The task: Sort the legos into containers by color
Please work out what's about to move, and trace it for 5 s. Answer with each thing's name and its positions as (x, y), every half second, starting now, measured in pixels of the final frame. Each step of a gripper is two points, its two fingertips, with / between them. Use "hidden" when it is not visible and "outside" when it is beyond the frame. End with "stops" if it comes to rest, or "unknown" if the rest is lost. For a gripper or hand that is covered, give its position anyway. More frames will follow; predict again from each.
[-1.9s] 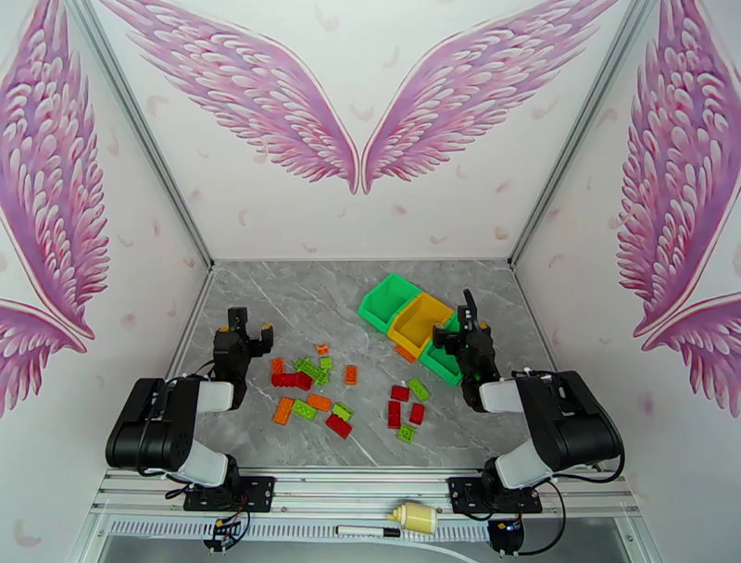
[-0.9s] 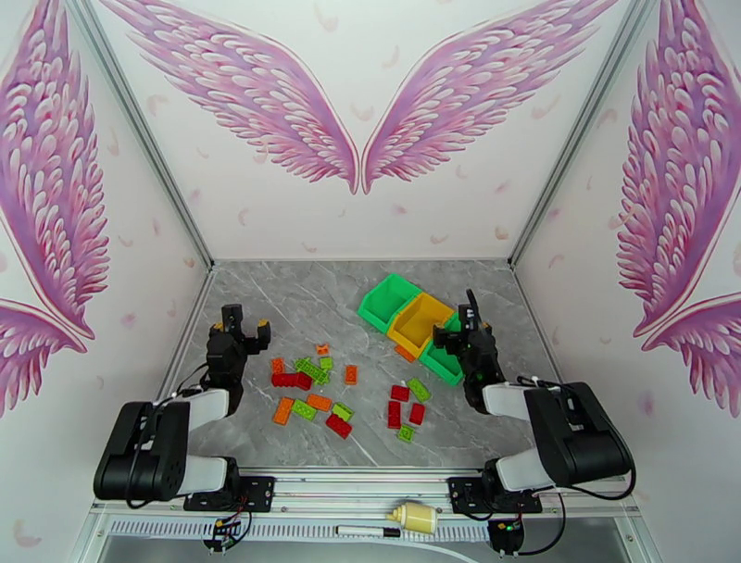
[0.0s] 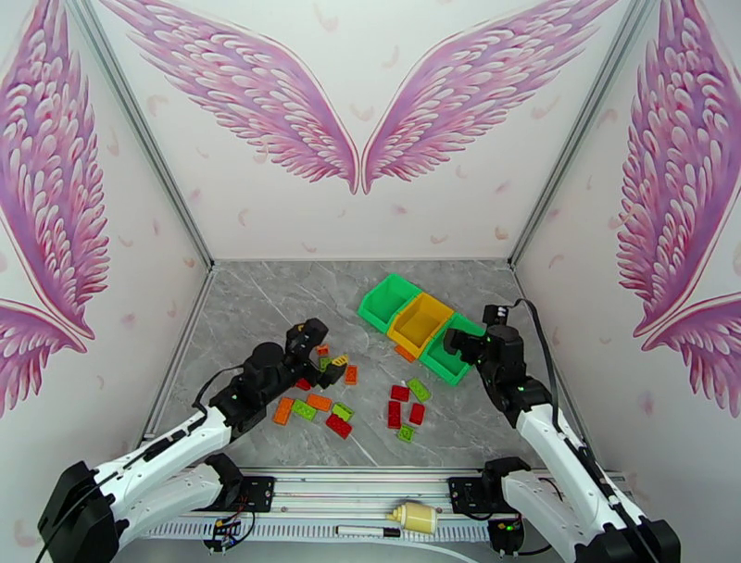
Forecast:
joined green and yellow bins: (420, 328) (420, 328) (420, 328) (417, 329) (401, 316) (371, 305) (352, 305) (357, 304) stops
left gripper: (300, 329)/(345, 358) (343, 352)/(382, 393) (348, 349)/(388, 389) (348, 349)/(388, 389) (342, 346)/(384, 386) (330, 350)/(373, 387) (322, 351)/(366, 387) (320, 352)/(364, 387) stops
right gripper: (450, 338)/(498, 341) (449, 353)/(486, 364) (455, 364)/(475, 374) (459, 365)/(465, 370) (449, 339)/(456, 341) (423, 315)/(430, 316) (406, 309)/(413, 309) (408, 308)/(416, 308) (404, 319)/(415, 308) (396, 341)/(410, 320) (395, 357)/(408, 341)

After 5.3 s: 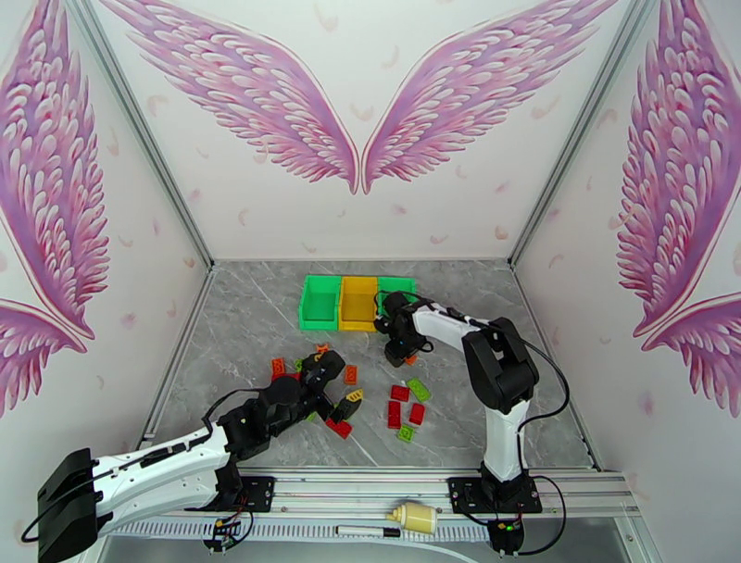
long orange lego brick: (404, 354) (403, 354) (402, 341) hidden (397, 307) (398, 312) (398, 312) (398, 312) (398, 312) hidden hidden
left gripper: (318, 357)/(361, 393) (320, 358)/(363, 394) (321, 358)/(364, 394) (324, 356)/(367, 393) (325, 353)/(367, 390) (329, 353)/(370, 393) (342, 359)/(376, 402) (346, 359)/(380, 403) (346, 358)/(380, 402) (336, 354)/(374, 392) (325, 351)/(368, 382)
right gripper: (396, 360)/(409, 346) (397, 357)/(408, 348) (394, 336)/(406, 329) (391, 309)/(406, 305) (388, 309)/(410, 305) (394, 333)/(418, 327) (406, 369)/(426, 359) (408, 382)/(425, 373) (411, 387)/(423, 380) (392, 350)/(404, 344) (372, 313)/(385, 307)

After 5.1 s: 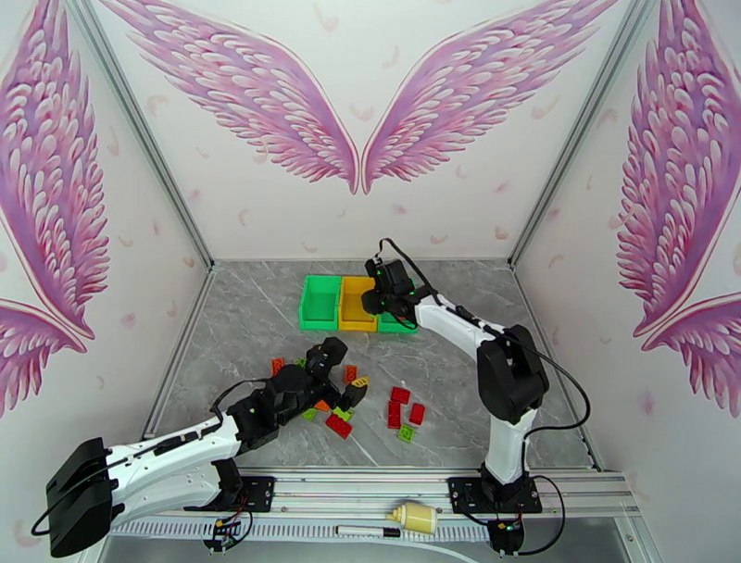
left gripper: (323, 350)/(367, 380) (311, 349)/(358, 373) (279, 351)/(328, 349) (261, 366)/(302, 352) (277, 386)/(303, 371) (284, 386)/(304, 374) (292, 386)/(304, 378) (287, 383)/(300, 376) (280, 372)/(294, 367) (295, 338)/(309, 338) (309, 306)/(323, 309)
right gripper: (368, 306)/(381, 300) (355, 302)/(375, 293) (359, 298)/(384, 286) (369, 328)/(397, 308) (361, 336)/(390, 314) (360, 338)/(390, 316) (359, 339)/(389, 317) (359, 339)/(389, 317) (355, 339)/(386, 316) (351, 337)/(380, 314) (347, 336)/(374, 313)

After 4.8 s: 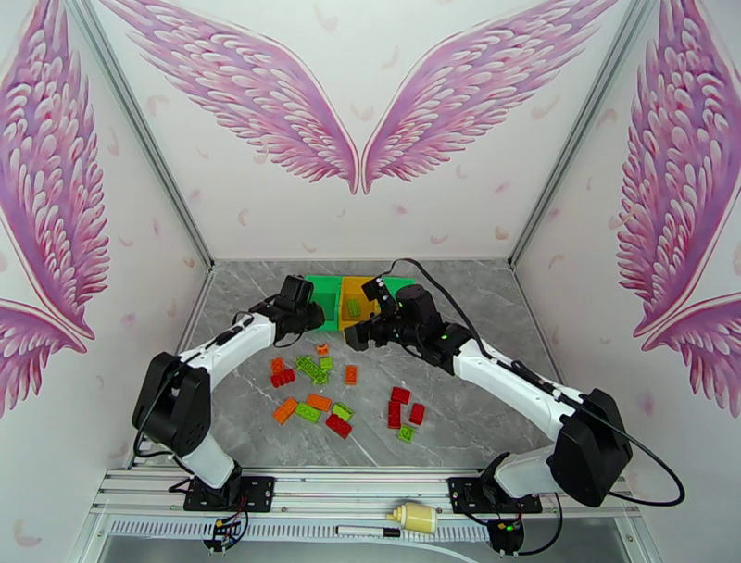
orange lego brick: (351, 374) (351, 374) (351, 374) (351, 374) hidden hidden hidden (373, 323) hidden (390, 310) (390, 312)
left gripper: (304, 317)/(318, 320) (308, 302)/(327, 307) (295, 297)/(324, 298) (278, 325)/(308, 317) (271, 349)/(298, 337) (269, 355)/(296, 344) (274, 353)/(306, 345) (282, 346)/(323, 343) (307, 336)/(350, 352) (321, 332)/(365, 353) (320, 334)/(358, 349)
right gripper: (348, 336)/(376, 313) (349, 337)/(375, 313) (353, 348)/(373, 321) (355, 374)/(363, 343) (354, 385)/(356, 358) (353, 382)/(353, 365) (357, 364)/(361, 351) (364, 337)/(376, 324) (380, 316)/(397, 307) (380, 307)/(404, 301) (378, 316)/(401, 303)

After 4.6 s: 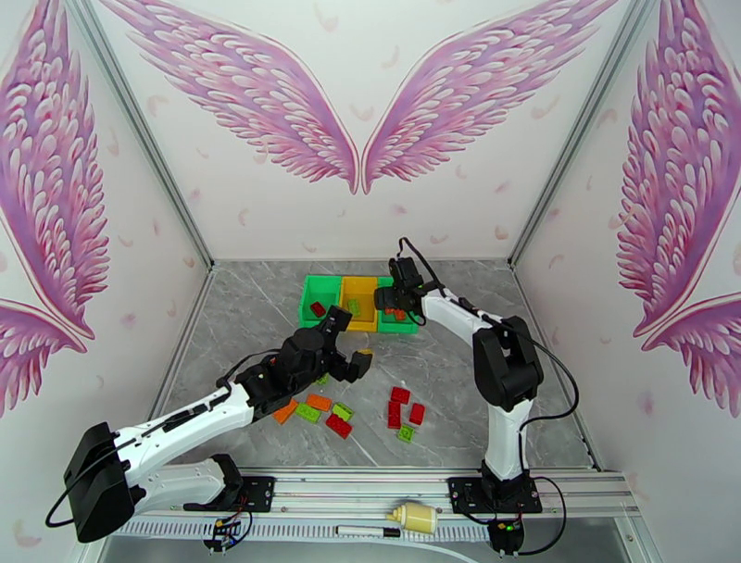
small orange lego brick: hidden hidden hidden (322, 350) (323, 350) hidden hidden hidden hidden hidden (394, 301)
left gripper: (324, 331)/(368, 353) (318, 335)/(356, 348) (313, 338)/(343, 342) (311, 343)/(335, 340) (315, 348)/(332, 344) (318, 337)/(333, 334) (328, 321)/(342, 321) (360, 308)/(374, 311) (382, 300)/(395, 304) (377, 292)/(400, 297) (360, 294)/(389, 297)
right gripper: (380, 305)/(405, 300) (377, 319)/(400, 304) (374, 334)/(395, 307) (373, 343)/(391, 309) (372, 343)/(391, 309) (374, 341)/(395, 308) (380, 336)/(405, 305) (399, 325)/(434, 304) (408, 326)/(446, 310) (410, 327)/(448, 311) (405, 335)/(442, 318)

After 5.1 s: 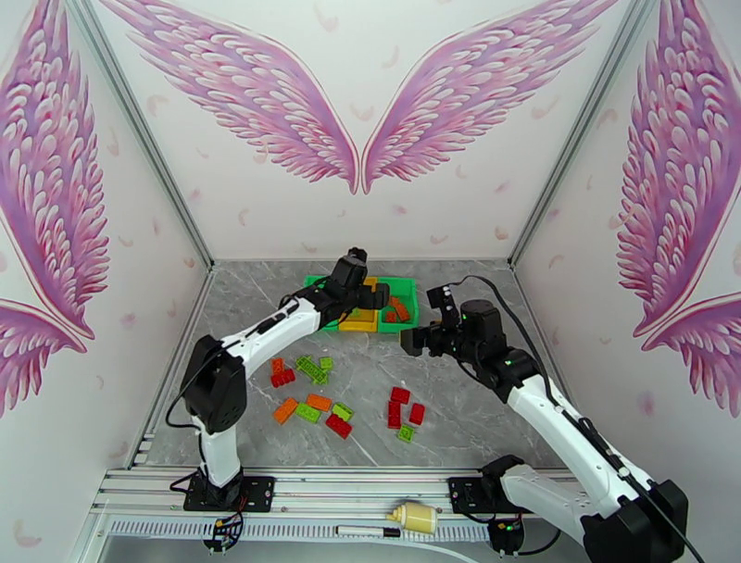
red lego brick: (282, 378) (282, 378) (282, 378) hidden hidden hidden hidden hidden hidden (328, 295) (330, 292)
left gripper: (357, 294)/(386, 298) (311, 334)/(339, 329) (275, 367)/(300, 356) (275, 374)/(296, 364) (276, 380)/(292, 371) (286, 359)/(300, 350) (301, 320)/(315, 309) (305, 315)/(322, 301) (309, 310)/(328, 292) (307, 309)/(329, 288) (305, 323)/(330, 304)
right gripper: (404, 337)/(440, 320) (367, 358)/(392, 330) (336, 375)/(353, 339) (333, 376)/(350, 340) (329, 376)/(347, 341) (330, 369)/(351, 336) (333, 357)/(359, 327) (337, 354)/(363, 324) (341, 351)/(367, 322) (343, 349)/(370, 322) (360, 355)/(391, 331)

